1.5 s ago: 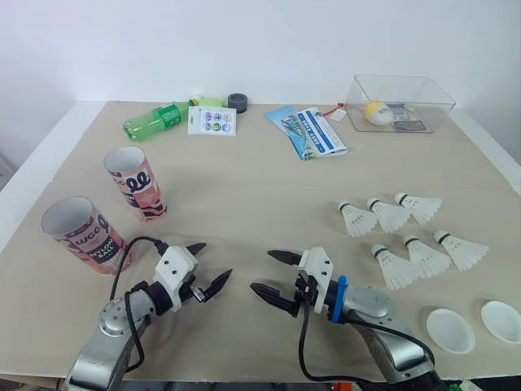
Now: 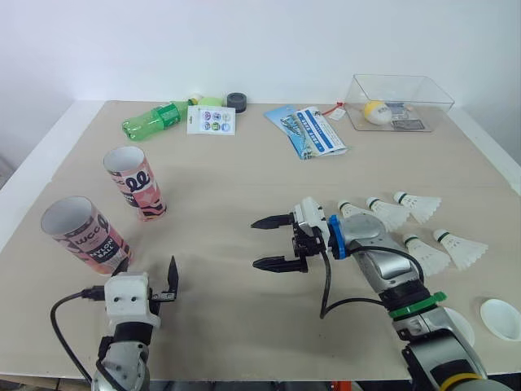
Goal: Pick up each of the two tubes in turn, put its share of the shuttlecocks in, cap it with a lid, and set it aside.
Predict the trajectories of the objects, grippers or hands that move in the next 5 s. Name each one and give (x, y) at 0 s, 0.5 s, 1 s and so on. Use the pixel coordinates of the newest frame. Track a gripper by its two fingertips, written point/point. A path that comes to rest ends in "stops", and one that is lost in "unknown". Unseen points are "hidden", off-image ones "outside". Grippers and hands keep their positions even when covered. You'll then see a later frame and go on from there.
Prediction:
pink shuttlecock tube: (86, 235) (86, 235) (86, 235) (89, 233) (107, 236) (164, 239) (231, 238) (252, 234) (265, 232) (266, 230) (268, 228)
white shuttlecock: (426, 256) (424, 255) (423, 253) (422, 253) (424, 253) (428, 255) (430, 256) (434, 257) (436, 258) (440, 257) (442, 257)
left gripper: (128, 257)/(173, 256) (112, 253)/(157, 252) (96, 249)/(141, 248) (92, 246)/(133, 244) (108, 245)/(146, 250) (162, 243)/(186, 267) (225, 242)/(230, 277) (242, 237)/(244, 270) (252, 233)/(252, 265) (255, 231)/(255, 263) (257, 229)/(257, 260)
right gripper: (251, 226)/(252, 264) (251, 224)/(252, 262) (251, 223)/(252, 260) (255, 222)/(255, 258) (259, 219)/(257, 257) (269, 217)/(263, 254) (288, 219)/(278, 255) (336, 232)/(320, 263) (383, 260)/(366, 290) (404, 277)/(381, 303) (402, 277)/(376, 295)

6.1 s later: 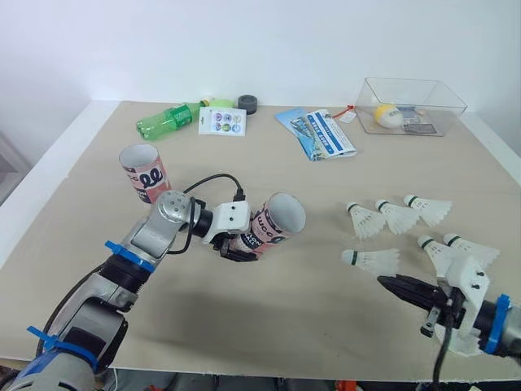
pink shuttlecock tube: (267, 226) (270, 214) (272, 207) stops
white shuttlecock: (373, 261) (338, 208) (307, 182) (291, 191) hidden hidden hidden hidden hidden hidden hidden
white shuttlecock: (364, 220) (364, 220) (364, 220) (364, 220) (362, 218) (357, 213) (352, 209) (349, 206) hidden hidden hidden
left gripper: (257, 227)/(258, 258) (257, 217)/(258, 248) (258, 211)/(258, 241) stops
right gripper: (388, 275)/(377, 278) (359, 215)/(349, 222) (326, 178)/(322, 195) (332, 177)/(324, 204) (374, 183)/(347, 206) (362, 194)/(343, 208) (351, 204)/(339, 211) (338, 206)/(333, 213) (324, 194)/(324, 213) (311, 182)/(315, 214) (357, 206)/(350, 235)

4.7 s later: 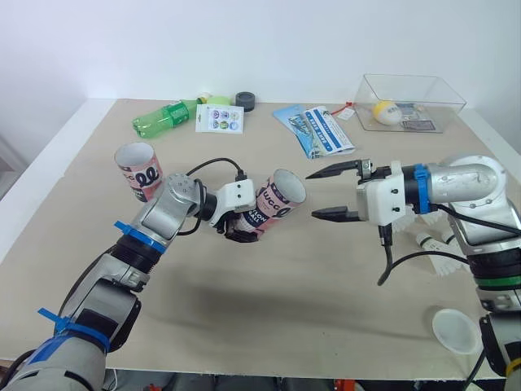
pink shuttlecock tube: (270, 204) (271, 206) (272, 208) (273, 209) (273, 209) (273, 209) (278, 208) (281, 209) (284, 209) (278, 206) (274, 213)
white shuttlecock: (442, 257) (442, 257) (443, 257) (443, 255) (436, 247) (429, 239) (354, 196) (321, 190) (301, 200) (293, 192) (278, 196)
white round plastic lid: (456, 332) (459, 332) (462, 333) (462, 333) (462, 333) (462, 333) (466, 337) (465, 335) (463, 333) (463, 333) (467, 337)
left gripper: (258, 209)/(259, 239) (259, 211)/(260, 241) (260, 212)/(262, 242) (261, 213)/(263, 243) (261, 213)/(263, 243) (261, 213)/(263, 243) (266, 211)/(267, 241) (267, 211)/(268, 241) (267, 211)/(269, 241) (264, 209)/(269, 239) (266, 218)/(280, 246)
right gripper: (305, 178)/(311, 214) (392, 225)/(376, 249) (459, 262)/(424, 274) (446, 258)/(413, 260) (432, 252)/(412, 254) (418, 246)/(411, 248) (359, 196)/(356, 204) (331, 195)/(325, 208) (304, 173)/(317, 218) (353, 129)/(333, 176) (360, 158)/(339, 191)

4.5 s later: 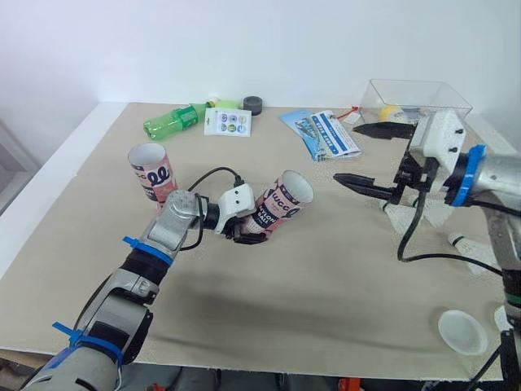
pink shuttlecock tube: (278, 206) (274, 213) (293, 229) (305, 239) (307, 240) (306, 239) (305, 237) (305, 233) stops
white shuttlecock: (293, 192) (278, 196) (299, 216) (312, 226) (314, 227) (313, 226) (312, 223) (312, 219) (312, 218) hidden hidden
white round plastic lid: (463, 333) (467, 337) (464, 333) (463, 332) (463, 332) (460, 326) (440, 303) (393, 242) (348, 196) (320, 209) (309, 211)
left gripper: (264, 209)/(269, 239) (266, 218)/(280, 246) (287, 230)/(298, 262) (299, 239)/(309, 274) (302, 242)/(312, 277) (302, 241)/(311, 276) (301, 238)/(311, 272) (301, 233)/(312, 267) stops
right gripper: (353, 129)/(333, 176) (360, 158)/(339, 191) (403, 231)/(388, 259) (462, 272)/(451, 305) (464, 284)/(460, 321) (455, 293)/(453, 313) (433, 281)/(431, 287) (386, 218)/(385, 224) (335, 171)/(337, 178) (300, 193)/(304, 199) (286, 197)/(289, 202)

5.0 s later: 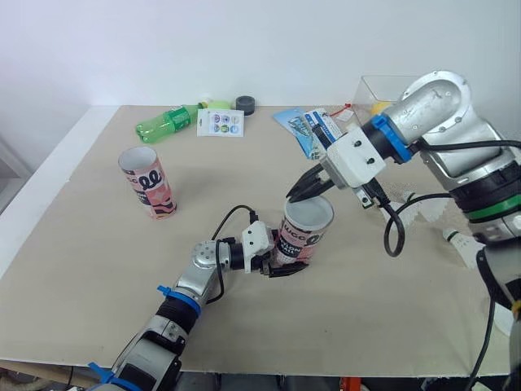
pink shuttlecock tube: (302, 231) (303, 230) (303, 230) (303, 228) (300, 227) (297, 227) (296, 227) (296, 227) (297, 227) (293, 230) (291, 229)
white round plastic lid: (309, 211) (311, 209) (311, 208) (311, 207) (308, 206) (304, 206) (300, 206) (299, 207) (301, 207) (296, 210) (294, 209)
left gripper: (299, 231)/(309, 264) (299, 231)/(309, 263) (299, 231)/(309, 263) (299, 230)/(309, 262) (296, 230)/(306, 262) (295, 229)/(305, 262) (295, 229)/(305, 261) (295, 229)/(304, 261) (297, 230)/(306, 261) (293, 229)/(304, 266) (277, 231)/(288, 268)
right gripper: (286, 197)/(289, 202) (292, 191)/(295, 196) (290, 190)/(297, 200) (303, 146)/(313, 178) (304, 170)/(306, 183) (296, 188)/(296, 195) (287, 200)/(288, 206) (282, 201)/(282, 206) (315, 171)/(316, 177) (335, 202)/(326, 229) (318, 224)/(306, 255)

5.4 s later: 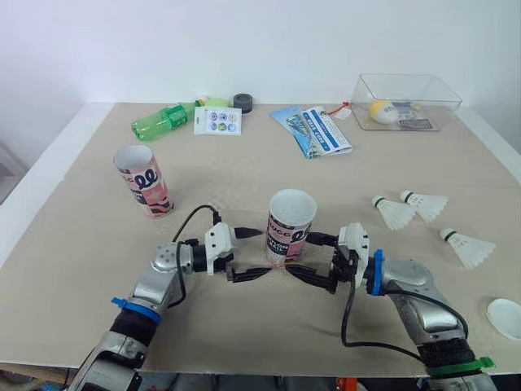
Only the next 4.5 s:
pink shuttlecock tube: (290, 228) (291, 228) (285, 231) (282, 232) (281, 232) (281, 230) (297, 220) (399, 181) hidden hidden
white round plastic lid: (293, 208) (296, 208) (288, 211) (285, 212) (284, 212) (284, 210) (304, 199) (427, 154) hidden hidden
left gripper: (263, 232)/(274, 268) (260, 235)/(270, 272) (256, 237)/(268, 273) (249, 238)/(261, 275) (241, 239)/(253, 276) (243, 237)/(255, 273) (246, 236)/(258, 272) (254, 236)/(264, 274) (266, 234)/(270, 274) (275, 240)/(276, 282)
right gripper: (298, 235)/(285, 266) (295, 234)/(278, 263) (281, 234)/(267, 267) (274, 235)/(261, 268) (268, 236)/(256, 268) (268, 234)/(256, 265) (282, 225)/(268, 253) (372, 187)/(345, 203) outside outside

